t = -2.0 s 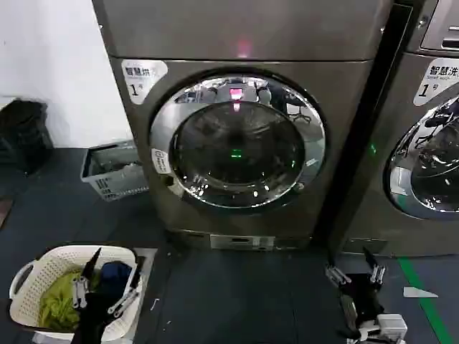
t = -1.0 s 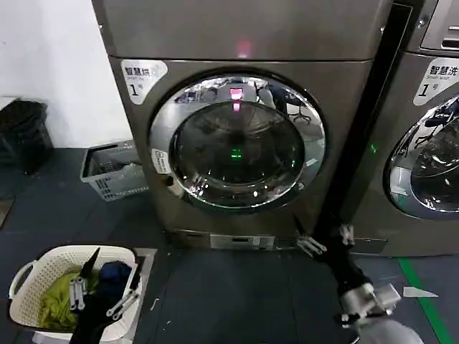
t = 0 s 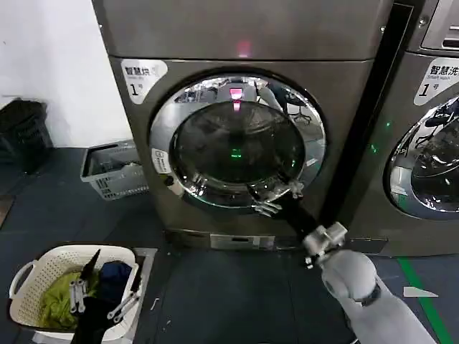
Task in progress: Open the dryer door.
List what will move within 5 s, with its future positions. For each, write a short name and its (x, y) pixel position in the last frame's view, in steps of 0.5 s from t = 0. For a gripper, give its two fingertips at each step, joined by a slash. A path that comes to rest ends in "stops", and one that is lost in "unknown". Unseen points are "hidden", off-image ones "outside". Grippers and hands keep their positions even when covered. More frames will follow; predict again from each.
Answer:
round chrome-rimmed glass dryer door: (237, 142) (237, 142) (237, 142) (237, 142) (237, 142) (237, 142) (237, 142) (237, 142) (237, 142) (235, 144) (230, 151)
right gripper: (247, 186)/(278, 171) (229, 184)/(253, 163) (214, 181)/(239, 160) (201, 179)/(227, 160) (188, 179)/(215, 161) (175, 179)/(202, 161) (163, 179)/(189, 160) (153, 181)/(179, 158) (147, 178)/(171, 158) (145, 191)/(166, 168) (151, 219)/(164, 187)

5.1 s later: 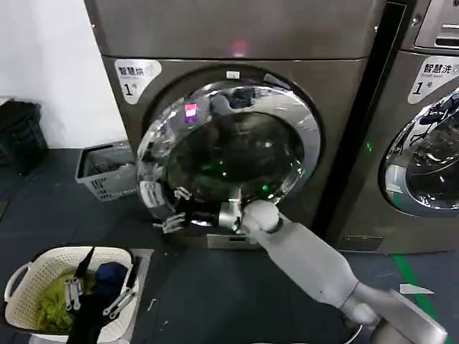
round chrome-rimmed glass dryer door: (229, 153) (230, 169) (238, 187) (251, 201) (252, 203) (266, 214) (334, 224) (389, 223) (404, 208) (409, 204) (409, 204)
left gripper: (94, 247)/(137, 259) (85, 241)/(129, 249) (81, 216)/(120, 226) (108, 189)/(141, 205) (163, 172)/(193, 194) (225, 180)/(251, 209) (280, 182)/(304, 214) (317, 182)/(343, 216) (334, 187)/(366, 219) (299, 195)/(332, 229) (219, 210)/(249, 234)
right gripper: (153, 225)/(164, 191) (170, 253)/(171, 209) (189, 286)/(193, 233) (229, 306)/(226, 243) (283, 289)/(282, 235) (385, 287)/(401, 246) outside outside outside outside outside

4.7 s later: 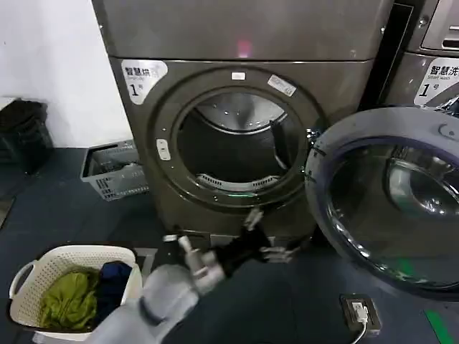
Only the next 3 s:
left gripper: (277, 203)/(309, 237) (181, 214)/(209, 232) (109, 242)/(136, 252) (89, 269)/(113, 263) (68, 282)/(92, 266) (49, 277)/(76, 258) (47, 279)/(75, 259)

